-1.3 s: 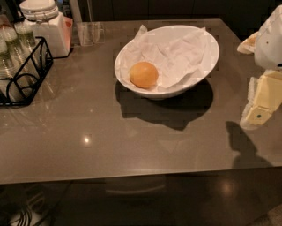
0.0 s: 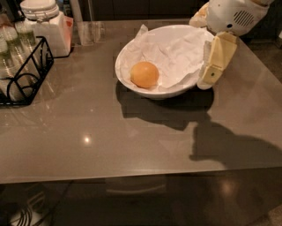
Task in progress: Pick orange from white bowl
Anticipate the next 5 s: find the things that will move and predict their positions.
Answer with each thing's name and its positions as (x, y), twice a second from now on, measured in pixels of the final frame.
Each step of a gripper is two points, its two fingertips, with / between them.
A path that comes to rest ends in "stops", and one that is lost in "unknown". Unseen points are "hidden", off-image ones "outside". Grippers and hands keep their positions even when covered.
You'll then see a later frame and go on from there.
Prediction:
robot gripper: (202, 86)/(191, 23) (201, 82)/(190, 18) (189, 73)/(179, 13) (176, 65)/(167, 11) (171, 66)/(165, 18) (166, 67)/(163, 25) (162, 68)/(160, 31) (158, 73)/(154, 38) (151, 82)/(147, 48) (148, 85)/(143, 54) (146, 87)/(141, 58)

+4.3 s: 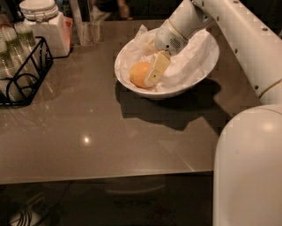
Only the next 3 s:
orange: (144, 75) (144, 75) (144, 75) (144, 75) (144, 75) (150, 67) (167, 48)
robot gripper: (148, 84)/(144, 52) (146, 86)/(142, 56) (144, 87)/(142, 59) (142, 86)/(142, 61) (140, 86)/(142, 63) (146, 79)/(148, 55) (161, 63)/(162, 35)

